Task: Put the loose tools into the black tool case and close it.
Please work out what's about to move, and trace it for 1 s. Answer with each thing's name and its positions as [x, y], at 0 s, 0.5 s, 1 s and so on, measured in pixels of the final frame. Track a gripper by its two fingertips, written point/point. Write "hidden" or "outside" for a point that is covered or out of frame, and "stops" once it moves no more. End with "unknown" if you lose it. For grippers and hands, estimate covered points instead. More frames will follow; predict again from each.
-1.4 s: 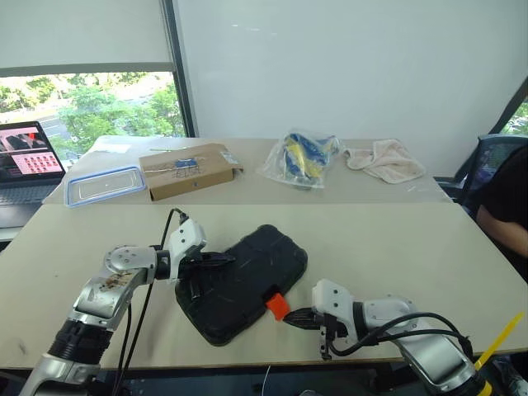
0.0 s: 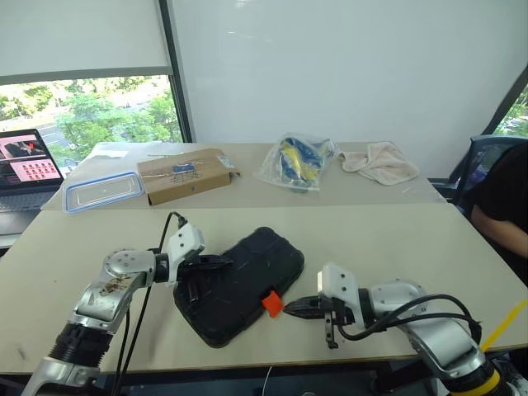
right gripper: [283, 309]/[283, 311] [273, 305]/[273, 308] [265, 307]/[265, 309]

